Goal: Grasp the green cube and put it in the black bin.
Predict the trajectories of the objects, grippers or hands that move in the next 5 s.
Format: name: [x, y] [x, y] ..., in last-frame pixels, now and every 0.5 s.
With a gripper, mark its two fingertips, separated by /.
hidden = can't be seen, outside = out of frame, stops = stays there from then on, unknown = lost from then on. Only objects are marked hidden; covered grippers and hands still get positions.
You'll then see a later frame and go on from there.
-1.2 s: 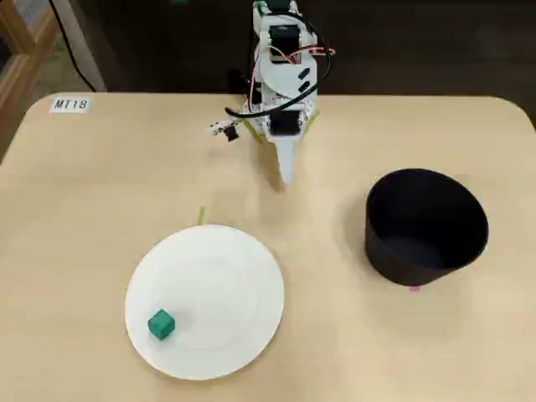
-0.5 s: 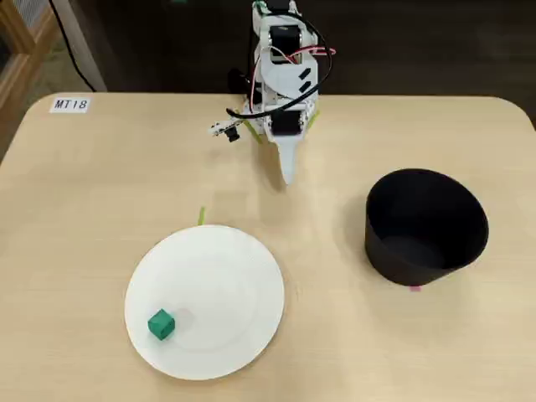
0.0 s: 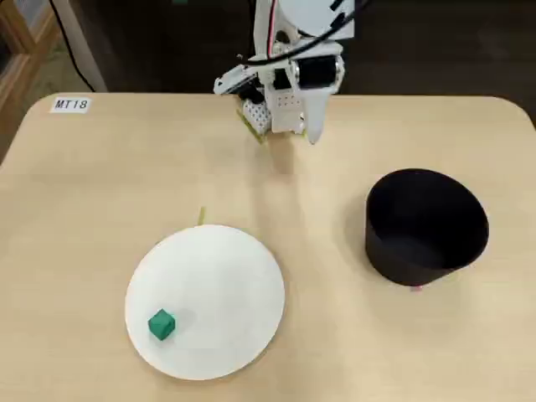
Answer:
green cube: [162, 324] [162, 324] [162, 324] [162, 324] [162, 324] [162, 324] [162, 324] [168, 323] [176, 321] [219, 300] [341, 234]
white plate: [204, 301] [204, 301] [204, 301] [204, 301] [204, 301] [204, 301] [204, 301] [211, 298] [220, 293] stops
white robot gripper: [313, 143]/[312, 138] [282, 224]/[283, 216] [202, 275]/[218, 257] [165, 300]/[202, 267] [145, 312]/[193, 276] [137, 318]/[185, 282] [147, 323]/[186, 292] [154, 321]/[182, 300] [161, 319]/[179, 306] [203, 298]/[219, 284] [327, 237]/[332, 222]

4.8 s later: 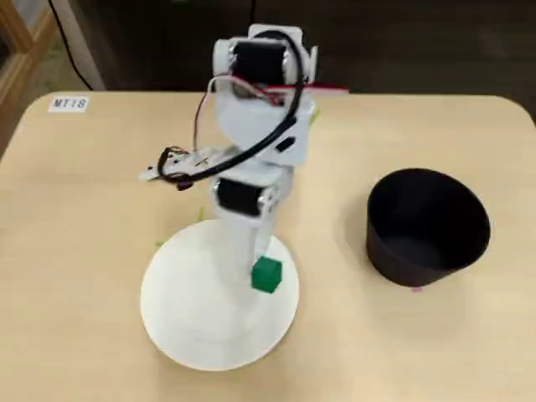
green cube: [266, 275] [453, 174] [446, 187] [421, 226] [386, 224] [393, 222] stops
white robot gripper: [250, 273]/[263, 259] [443, 183]/[435, 168] [438, 197]/[427, 181] [445, 214]/[423, 189] [375, 192]/[365, 180] [287, 167]/[285, 161] [284, 175]/[283, 170] [281, 182]/[281, 177] stops

